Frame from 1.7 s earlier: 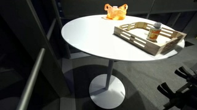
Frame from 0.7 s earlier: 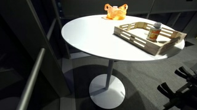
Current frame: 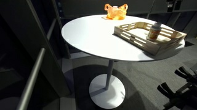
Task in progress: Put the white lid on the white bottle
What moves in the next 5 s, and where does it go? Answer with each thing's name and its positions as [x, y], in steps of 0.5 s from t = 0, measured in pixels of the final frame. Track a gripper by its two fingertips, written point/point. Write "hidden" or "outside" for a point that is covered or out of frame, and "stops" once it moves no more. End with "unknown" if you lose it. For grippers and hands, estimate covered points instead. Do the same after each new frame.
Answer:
white lid: [148, 32] [148, 32] [148, 32] [148, 32] [148, 32] [148, 32] [148, 32] [148, 32] [147, 31] [148, 26] [153, 19]
gripper: [177, 10]/[170, 12] [169, 15]/[159, 18] [165, 15]/[155, 18] [162, 17]/[152, 20] [155, 24]/[145, 26] [153, 29]/[143, 32] [152, 33]/[142, 35] [150, 33]/[142, 35] [149, 33]/[144, 34] [149, 28]/[144, 29] [155, 19]/[150, 20]

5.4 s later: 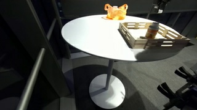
white lid: [159, 11] [162, 11] [162, 14] [161, 17] [158, 19] [157, 21] stops
gripper: [161, 12]/[156, 13] [164, 12]/[160, 13] [164, 15]/[160, 16] [162, 18]/[158, 19] [160, 19]/[156, 21] [159, 21]/[156, 23] stops

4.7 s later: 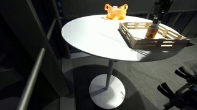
gripper: [159, 22]/[155, 24] [159, 22]/[155, 24] [163, 23]/[158, 24] [164, 23]/[158, 24] [163, 23]/[156, 24] [163, 23]/[155, 24] [162, 23]/[154, 23] [167, 21]/[150, 21] [164, 18]/[150, 19] [161, 19]/[150, 21] [160, 21]/[152, 24]

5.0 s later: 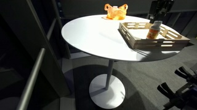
gripper: [160, 21]/[152, 24] [159, 22]/[153, 24] [158, 23]/[154, 24] [157, 22]/[152, 24] [157, 23]/[153, 24] [157, 23]/[152, 24] [157, 23]/[152, 23] [157, 23]/[152, 23] [160, 27]/[153, 28] [163, 29]/[153, 30] [166, 22]/[155, 23]

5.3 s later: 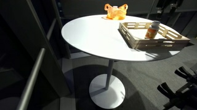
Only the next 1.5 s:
gripper: [170, 17]/[159, 18] [176, 6]/[165, 8] outside outside

